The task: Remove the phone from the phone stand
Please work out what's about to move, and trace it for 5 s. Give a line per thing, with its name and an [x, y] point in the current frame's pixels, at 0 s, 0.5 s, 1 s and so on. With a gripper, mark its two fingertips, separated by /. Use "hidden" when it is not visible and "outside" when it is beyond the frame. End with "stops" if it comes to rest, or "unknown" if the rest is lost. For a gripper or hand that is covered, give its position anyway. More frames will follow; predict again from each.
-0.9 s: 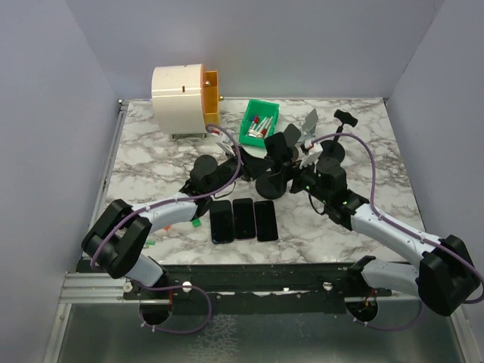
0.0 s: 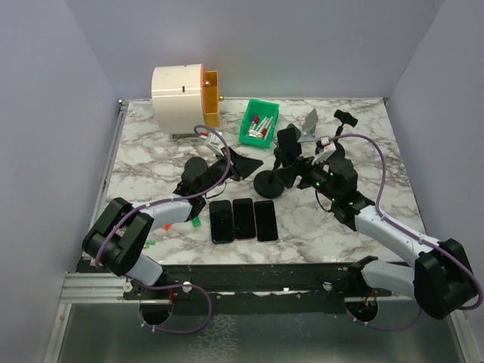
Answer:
black phone: [289, 146] [288, 145] [288, 145] [288, 145] [288, 145] [282, 149] [283, 150] [283, 154] [290, 159] [307, 175] [304, 201]
robot's left gripper: [260, 160]/[262, 160] [273, 148]/[283, 152] [275, 151]/[286, 153] [279, 150]/[284, 151] [280, 151]/[282, 152] [273, 153]/[274, 154] [273, 155]/[274, 155] [270, 153]/[271, 153] [268, 155]/[272, 155] [251, 140]/[264, 143] [216, 144]/[238, 146]
robot's right gripper: [277, 170]/[292, 166] [277, 169]/[292, 165] [277, 169]/[292, 165] [277, 169]/[292, 165] [276, 170]/[292, 166] [273, 173]/[287, 167] [274, 174]/[287, 168] [277, 174]/[288, 169] [284, 179]/[296, 171] [300, 193]/[316, 192] [297, 217]/[315, 220]

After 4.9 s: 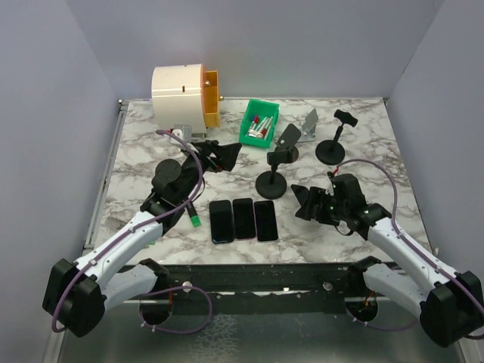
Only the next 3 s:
black phone: [305, 199] [299, 211] [297, 209] [297, 209] [296, 212] [294, 216] [293, 217]
robot's left gripper: [219, 141]/[240, 143] [213, 153]/[236, 154] [211, 157]/[235, 158] [211, 157]/[235, 158] [212, 158]/[235, 159] [212, 160]/[235, 160] [208, 152]/[234, 147]
robot's right gripper: [298, 214]/[315, 218] [292, 228]/[310, 230] [287, 227]/[305, 231] [287, 228]/[305, 232] [287, 228]/[305, 233] [284, 226]/[306, 232] [297, 182]/[320, 185]

